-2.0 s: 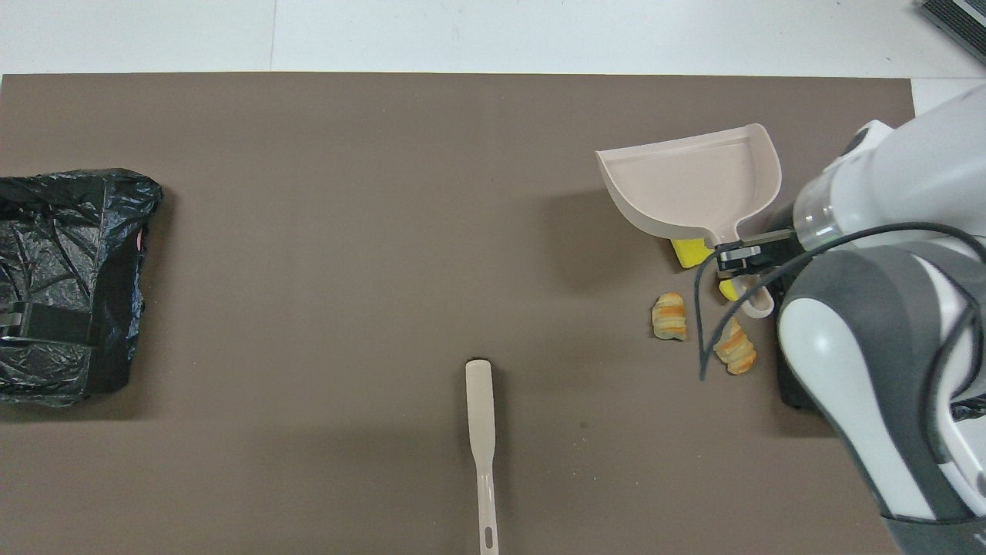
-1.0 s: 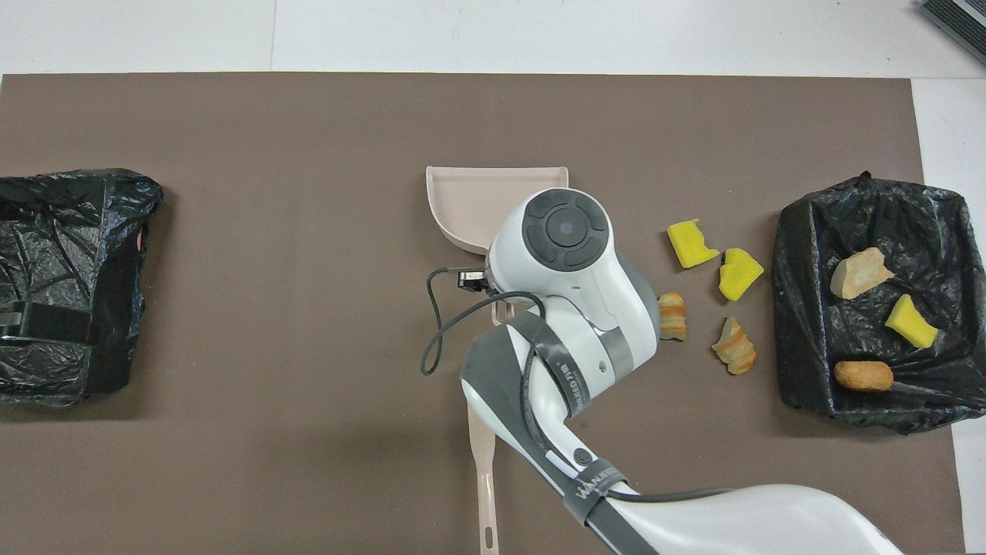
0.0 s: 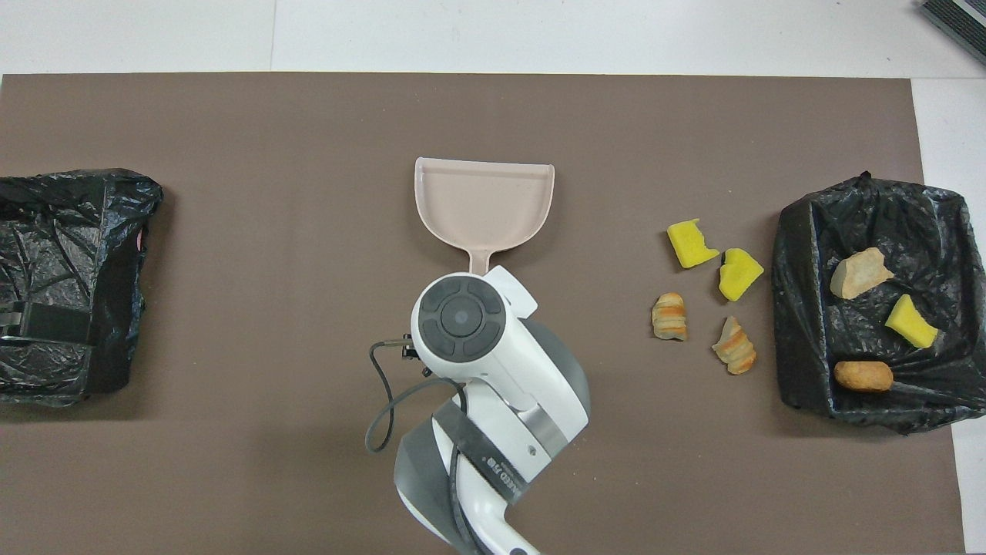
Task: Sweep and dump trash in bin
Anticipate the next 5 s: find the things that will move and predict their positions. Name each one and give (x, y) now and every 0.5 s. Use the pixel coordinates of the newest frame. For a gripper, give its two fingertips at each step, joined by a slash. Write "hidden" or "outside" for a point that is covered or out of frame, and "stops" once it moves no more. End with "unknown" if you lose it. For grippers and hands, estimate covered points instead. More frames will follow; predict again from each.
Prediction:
beige hand brush: hidden (484, 453) (484, 453) (484, 453) (483, 451) (507, 428) (583, 380) (688, 332) (732, 343) (770, 353) (742, 357)
robot's left gripper: (85, 332)/outside (85, 332)/outside (85, 332)/outside (85, 332)/outside (85, 332)/outside (85, 332)/outside (178, 309)/(88, 302) (347, 281)/(275, 267) (474, 279)/(413, 273) (499, 278)/(441, 274) (492, 283)/(452, 279)
robot's right gripper: (492, 353)/(431, 352) (510, 446)/(450, 444) (510, 493)/(461, 492) (505, 500)/(471, 500) (497, 502)/(480, 502) (502, 484)/(485, 484) (595, 429)/(576, 429) (700, 370)/(681, 369) (773, 380)/(754, 379) (787, 388)/(769, 387) (770, 390)/(752, 389)

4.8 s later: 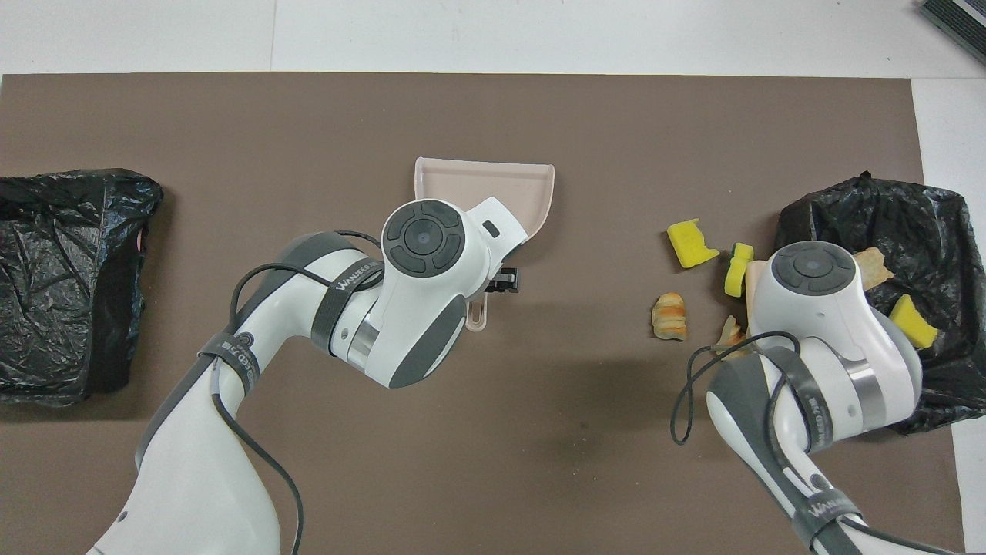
beige dustpan: (484, 216) (484, 216) (484, 216) (472, 199) (407, 179) (364, 219) (394, 274) (427, 309) stops
beige hand brush: (758, 356) (714, 358) (656, 353) (626, 353) (621, 355) (621, 355) (617, 355) (589, 363) (526, 365) (479, 360) (572, 327)
yellow sponge piece: (692, 244) (672, 237) (643, 215) (635, 213) stops
yellow sponge piece: (738, 270) (695, 261) (640, 251) (608, 251) (602, 253) (602, 253) (596, 254) (564, 261) (487, 270) (430, 276) (430, 278)
stubby croissant piece: (669, 316) (669, 316) (623, 308) (592, 308) (587, 310) (587, 310) (583, 311) (554, 319) (496, 323) (430, 350) (431, 352)
pointed croissant piece: (733, 345) (695, 347) (639, 345) (609, 345) (604, 347) (604, 347) (600, 348) (572, 355) (518, 361) hidden (535, 358)
robot's left gripper: (498, 281)/(445, 277) (491, 284)/(455, 281) (488, 289)/(459, 287) (462, 276)/(443, 273) (361, 256)/(342, 246) (274, 273)/(262, 255) (302, 308)/(297, 289) (341, 341)/(337, 322) stops
robot's right gripper: (778, 391)/(760, 390) (732, 391)/(715, 391) (668, 386)/(652, 386) (640, 387)/(624, 387) (635, 389)/(619, 390) (635, 390)/(619, 390) (631, 392)/(615, 392) (605, 400)/(590, 401) (530, 403)/(515, 404) (484, 408)/(468, 409) (589, 365)/(572, 365)

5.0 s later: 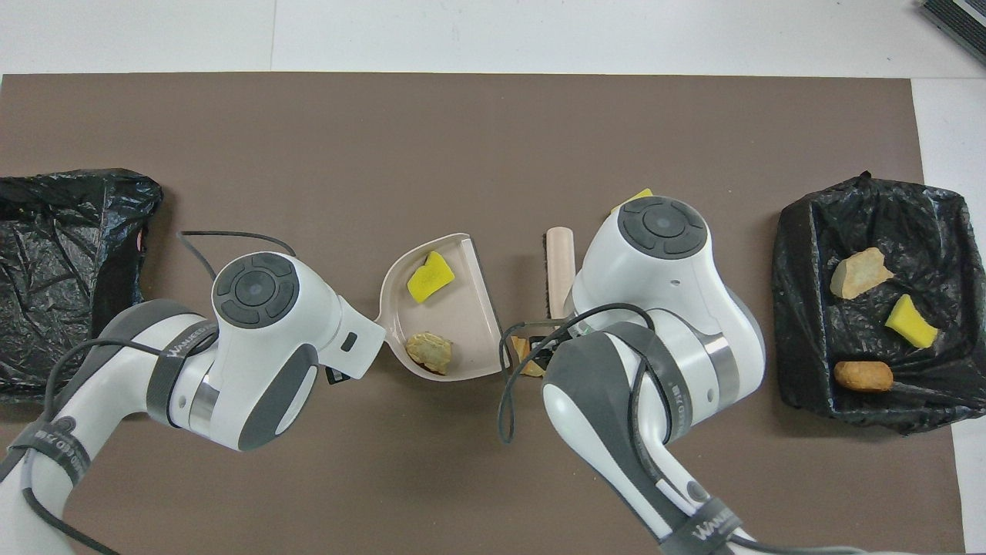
beige dustpan: (430, 311) (427, 325) (425, 336) (424, 327) (424, 327) (423, 327) (421, 342) (420, 364) (420, 363) (418, 361) (401, 334)
beige hand brush: (567, 330) (630, 294) (675, 266) (605, 299) (549, 337) (497, 356) (533, 375) (551, 413) (529, 426) (485, 431) (523, 413)
yellow sponge piece: (635, 213) (631, 210) (620, 212) (552, 245) (493, 285) (449, 314) (450, 327) (448, 350) (444, 355) (432, 368) (417, 336)
yellow sponge piece: (430, 277) (431, 288) (430, 297) (421, 290) (419, 293) (407, 319) (407, 329) (405, 348) (404, 349) (402, 351) (383, 320)
stubby croissant piece: (431, 351) (423, 364) (417, 374) (421, 367) (421, 367) (420, 367) (417, 382) (413, 404) (414, 403) (411, 401) (397, 374)
pointed croissant piece: (535, 358) (535, 358) (535, 358) (535, 358) (535, 358) hidden hidden (525, 360) (503, 369) (450, 387) (440, 348)
robot's left gripper: (342, 346)/(338, 327) (333, 346)/(332, 327) (331, 354)/(329, 335) (333, 362)/(328, 344) (333, 362)/(328, 344) (333, 362)/(328, 344) (326, 363)/(323, 344) (325, 390)/(322, 370) (325, 390)/(322, 370) (325, 390)/(321, 371) (311, 378)/(304, 359)
robot's right gripper: (580, 369)/(563, 370) (699, 316)/(682, 319) (699, 289)/(683, 295) (625, 327)/(612, 333) (566, 372)/(552, 377) (513, 395)/(498, 399) (552, 408)/(535, 407) (551, 476)/(535, 470) (545, 457)/(529, 456) (498, 481)/(482, 484) (552, 448)/(536, 451)

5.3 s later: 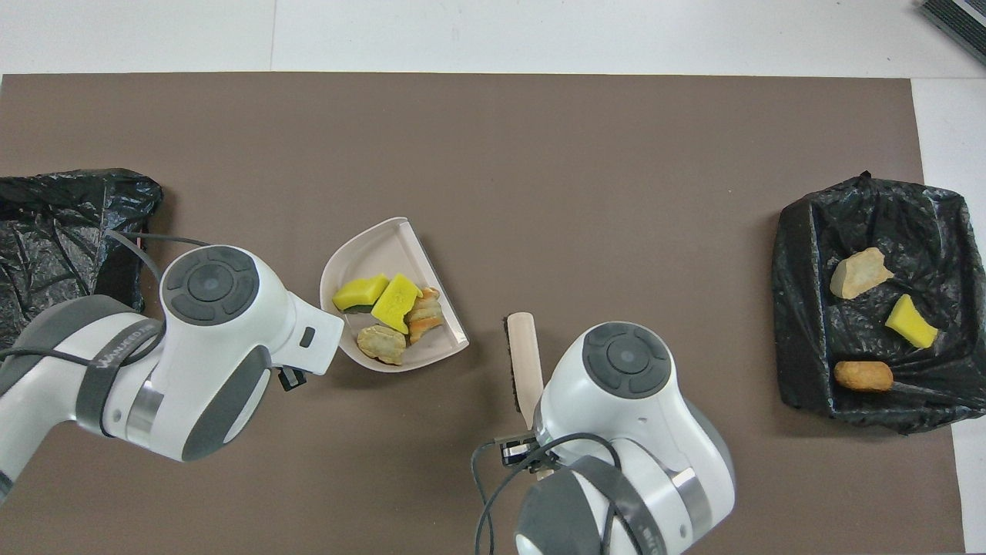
beige dustpan: (380, 302) (283, 252) (144, 254) (15, 277) (0, 293) (0, 300) (0, 293) (0, 289) (0, 285) hidden hidden
beige hand brush: (538, 415) (483, 453) (458, 461) stops
yellow sponge piece: (396, 302) (301, 250) (161, 250) (8, 275) hidden hidden hidden hidden (32, 285) stops
yellow sponge piece: (360, 291) (261, 246) (122, 250) hidden hidden hidden hidden hidden hidden hidden (22, 214)
stubby croissant piece: (380, 344) (296, 298) (161, 304) (14, 329) hidden hidden hidden hidden (77, 322) stops
pointed croissant piece: (424, 313) (338, 258) (207, 260) (51, 283) hidden hidden hidden hidden (44, 328) stops
robot's left gripper: (289, 354)/(280, 336) (194, 326)/(180, 309) (36, 337)/(23, 318) outside outside outside outside outside outside outside outside
robot's right gripper: (553, 460)/(537, 463) (497, 505)/(480, 506) (472, 511)/(456, 512) (499, 496)/(439, 503) (542, 412)/(473, 421) (610, 328)/(535, 339) (724, 253)/(651, 263) (836, 222)/(760, 220) (920, 225)/(836, 225) (979, 237)/(886, 234) outside/(913, 242)

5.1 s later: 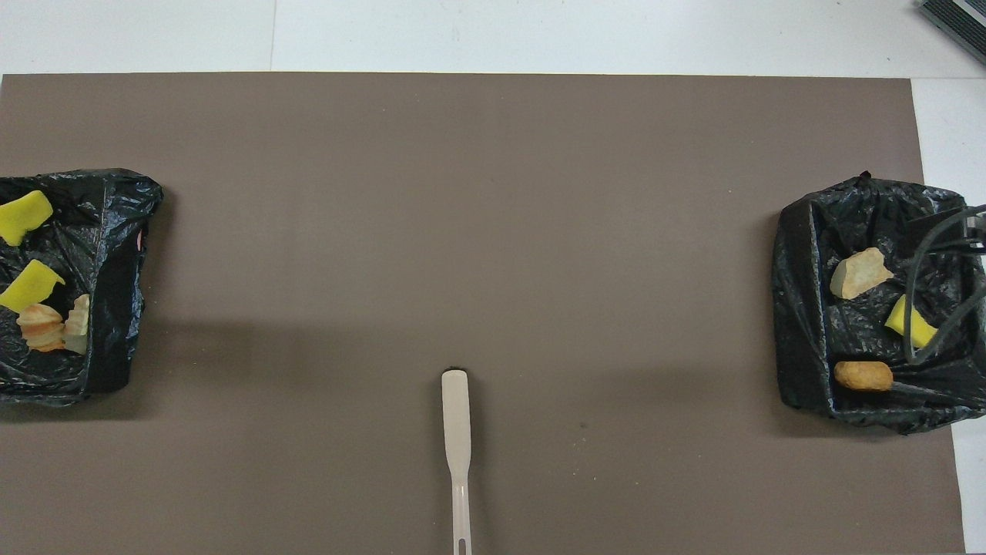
beige dustpan: hidden (0, 244) (33, 225) (167, 192) (316, 190) (414, 182) (441, 192) (476, 232) (479, 242) stops
robot's left gripper: outside outside outside (55, 277)/(34, 257) (260, 289)/(238, 277) (406, 275)/(386, 272) (447, 280)/(427, 280) (473, 318)/(454, 317) (480, 323)/(459, 321) (446, 290)/(387, 293) (337, 280)/(270, 286)
robot's right gripper: outside/(907, 245) outside/(897, 266) stops

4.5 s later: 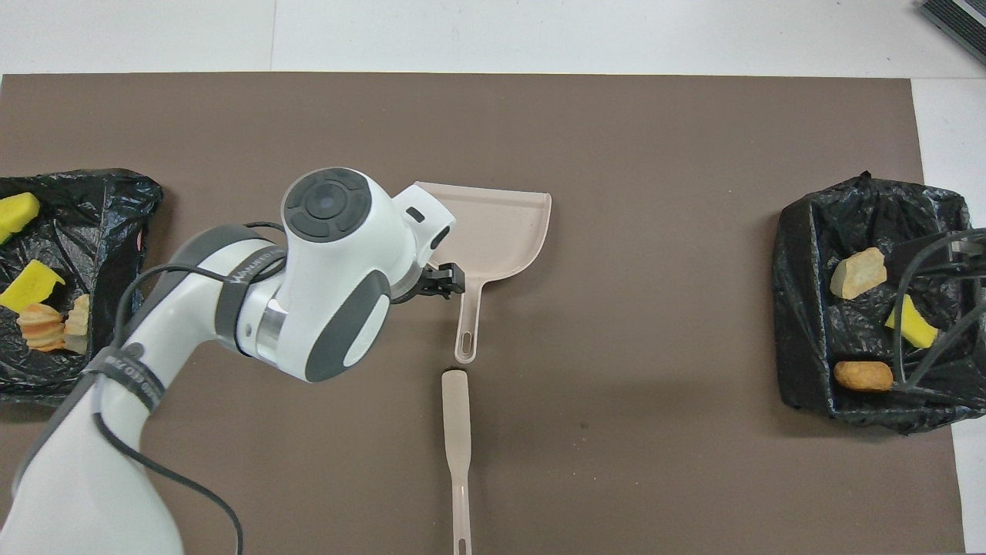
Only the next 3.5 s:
robot's left gripper: (440, 287)/(380, 291) (329, 281)/(262, 287) (256, 298)/(184, 300) (194, 297)/(119, 297) (108, 290)/(23, 287) (83, 284)/outside stops

